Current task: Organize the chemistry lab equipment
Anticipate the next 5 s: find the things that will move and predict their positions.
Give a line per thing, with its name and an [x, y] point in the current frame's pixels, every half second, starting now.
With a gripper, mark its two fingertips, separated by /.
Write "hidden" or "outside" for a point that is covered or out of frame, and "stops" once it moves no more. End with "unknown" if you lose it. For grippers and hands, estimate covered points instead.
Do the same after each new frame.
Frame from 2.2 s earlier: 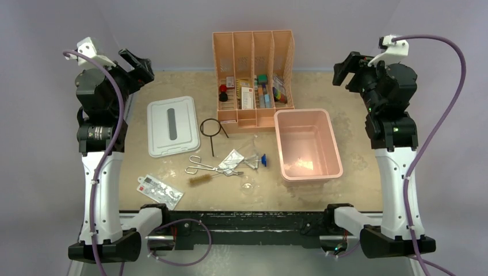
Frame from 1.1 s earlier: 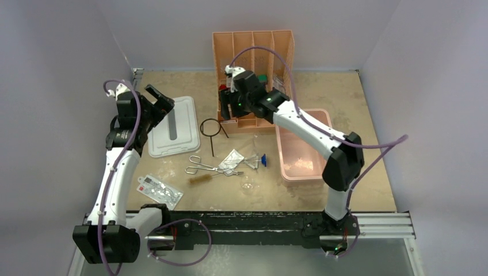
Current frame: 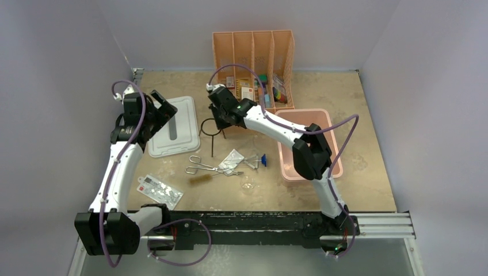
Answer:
black wire ring tripod: [212, 133] [207, 130] [254, 112] [286, 108] [292, 126] [291, 133] stops
robot's left gripper: [159, 125]/[176, 108] [156, 122]/[173, 106] [148, 115]/[166, 98] [153, 112]/[170, 96] [155, 113]/[172, 98] [157, 114]/[173, 98] [159, 112]/[174, 96] [161, 111]/[176, 96] [164, 114]/[179, 99] [156, 124]/[172, 108] [156, 124]/[172, 108]
robot's right gripper: [218, 125]/[220, 125] [217, 123]/[218, 123] [247, 85]/[248, 85] [315, 109]/[317, 109] [311, 131]/[312, 131] [300, 128]/[301, 128] [297, 128]/[302, 127] [294, 113]/[305, 112] [264, 113]/[275, 110] [236, 152]/[240, 146] [238, 166]/[239, 159]

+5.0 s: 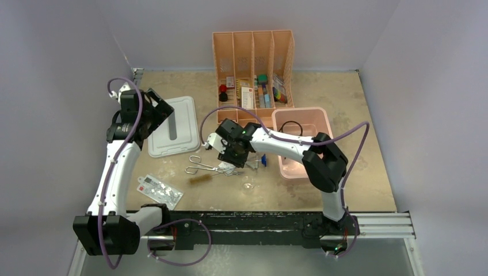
graduated cylinder with blue base: [249, 160] [249, 160] [249, 159] [249, 148] [272, 129] [308, 126] [314, 147] [313, 150] [312, 154] stops
robot's left gripper: [155, 124]/[172, 108] [154, 122]/[171, 106] [154, 121]/[170, 106] [155, 120]/[172, 104] [157, 119]/[172, 103] [160, 118]/[176, 103] [164, 119]/[179, 103] [164, 117]/[179, 102] stops
robot's right gripper: [237, 166]/[239, 159] [237, 167]/[238, 160] [238, 164]/[239, 160] [229, 147]/[231, 143] [251, 102]/[254, 99] [311, 104]/[316, 103] [308, 134]/[312, 133] [308, 137]/[312, 137] [307, 141]/[311, 141] [307, 142]/[314, 142] [311, 117]/[324, 117]

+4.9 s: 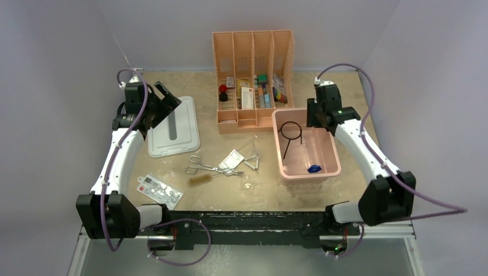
small clear glass beaker: [247, 184] [247, 184] [247, 184] [247, 184] hidden hidden hidden hidden [296, 157] [293, 160] [292, 161]
robot's left gripper: [164, 115]/[180, 101] [178, 112]/[193, 100] [178, 116]/[193, 102] [179, 117]/[193, 104] [178, 119]/[192, 106] [176, 119]/[190, 105] [175, 119]/[190, 105] [178, 114]/[192, 100] [181, 116]/[195, 102] stops
robot's right gripper: [311, 122]/[321, 122] [285, 115]/[302, 111] [236, 165]/[251, 147] [238, 188]/[251, 169] [241, 192]/[251, 178] [240, 191]/[247, 179] [242, 150]/[252, 140] [285, 135]/[300, 133] [290, 159]/[303, 158] [286, 162]/[300, 161] [286, 160]/[298, 160]

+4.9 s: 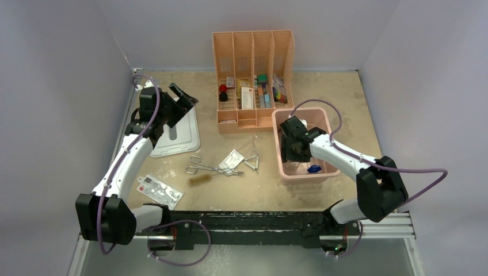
brown test tube brush: [207, 178] [207, 178] [207, 178] [207, 178] [207, 178] [207, 178] [207, 178] [207, 178] [207, 177] [208, 152] [278, 136]
robot's left gripper: [183, 114]/[197, 100] [183, 113]/[197, 99] [183, 113]/[197, 100] [180, 118]/[194, 105] [168, 134]/[181, 121] [149, 136]/[163, 119] [145, 133]/[159, 115] [147, 133]/[161, 116] [148, 132]/[162, 114] [142, 122]/[156, 103] [152, 121]/[165, 104]
robot's right gripper: [286, 161]/[299, 161] [284, 159]/[301, 160] [284, 134]/[302, 134] [251, 129]/[267, 123] [227, 167]/[233, 158] [219, 177]/[221, 171] [214, 176]/[216, 170] [214, 179]/[214, 174] [214, 179]/[214, 179] [210, 154]/[210, 154] [276, 110]/[276, 110]

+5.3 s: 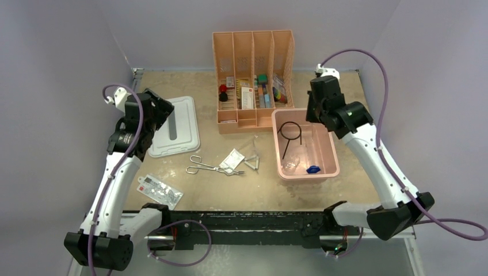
brown test tube brush: [316, 127] [313, 143] stops
metal crucible tongs: [212, 168] [212, 168] [212, 168] [212, 168] [212, 168] [212, 168] [212, 168] [212, 168] [211, 168] [208, 167] [204, 161]
robot's left gripper: [155, 120]/[169, 103] [158, 120]/[171, 104] [158, 121]/[172, 105] [160, 122]/[174, 106] [161, 123]/[175, 108] [156, 120]/[170, 104] [157, 121]/[171, 105] [156, 120]/[170, 104] [155, 122]/[169, 106] [159, 145]/[172, 125] [175, 163]/[186, 144]
robot's right gripper: [311, 113]/[311, 113] [313, 141]/[313, 141] [310, 144]/[312, 144] [310, 129]/[317, 129] [259, 117]/[271, 112] [226, 171]/[231, 159] [238, 183]/[242, 171] [239, 180]/[242, 170] [240, 176]/[240, 175] [239, 175]/[239, 175] [230, 169]/[230, 169]

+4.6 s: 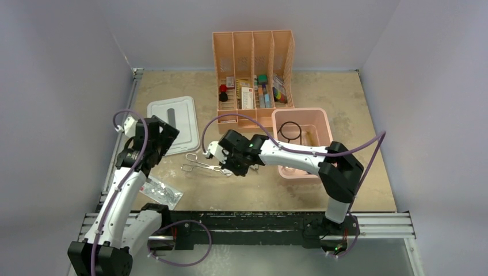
metal crucible tongs: [207, 166] [204, 159] [200, 152] [200, 139] [197, 136] [197, 134] [195, 127] [239, 114] [289, 117] [311, 143] [313, 150]
robot's left gripper: [162, 150]/[175, 130] [179, 165]/[190, 145] [187, 148]/[193, 136] [193, 136]/[196, 130] [197, 132]/[199, 128] [200, 132]/[201, 131] [200, 124]/[201, 124] [236, 109]/[237, 108] [292, 114]/[293, 114] [315, 134]/[317, 134] [314, 144]/[316, 144]
robot's right gripper: [237, 172]/[237, 172] [229, 170]/[229, 170] [223, 167]/[223, 167] [221, 158]/[221, 158] [218, 157]/[218, 157] [217, 155]/[217, 155] [221, 140]/[231, 133] [260, 102]/[277, 97] [306, 89]/[323, 89] [322, 89]/[339, 90] [321, 92]/[338, 94]

